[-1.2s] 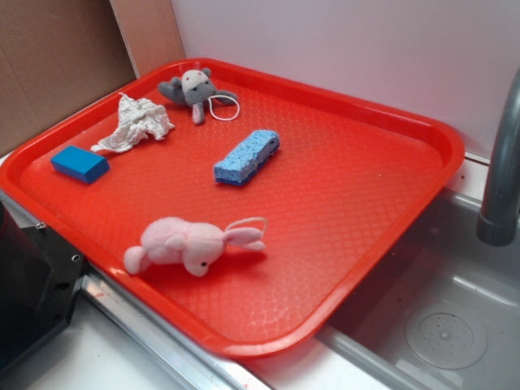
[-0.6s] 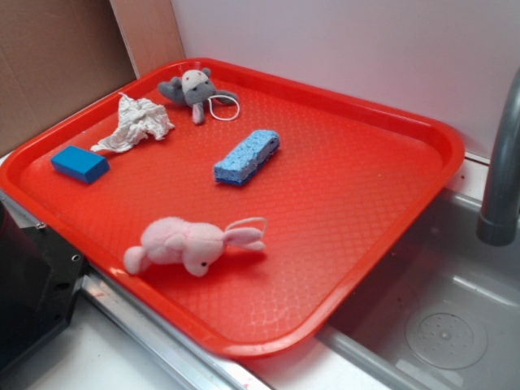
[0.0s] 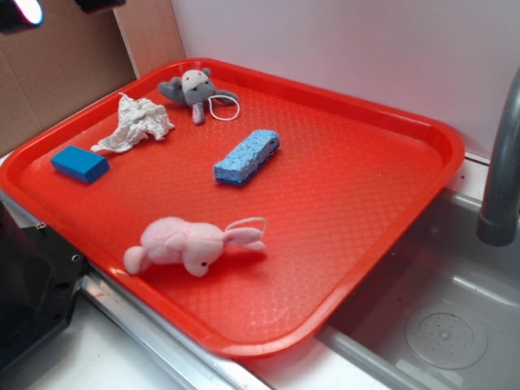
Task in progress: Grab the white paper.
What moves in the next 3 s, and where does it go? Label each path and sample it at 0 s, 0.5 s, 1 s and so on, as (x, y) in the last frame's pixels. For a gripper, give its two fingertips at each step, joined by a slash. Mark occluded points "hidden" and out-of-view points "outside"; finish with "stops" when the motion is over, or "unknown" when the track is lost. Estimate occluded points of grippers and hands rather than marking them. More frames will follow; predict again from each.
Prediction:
crumpled white paper: (136, 124) (136, 124) (136, 124) (135, 120) (125, 99) (116, 78) (106, 57)
robot's right gripper: (37, 26)/(103, 9) (74, 68)/(133, 46) (96, 112)/(150, 93) (112, 139)/(163, 122) (123, 133)/(156, 121) (123, 106)/(142, 103) (122, 69)/(141, 66)

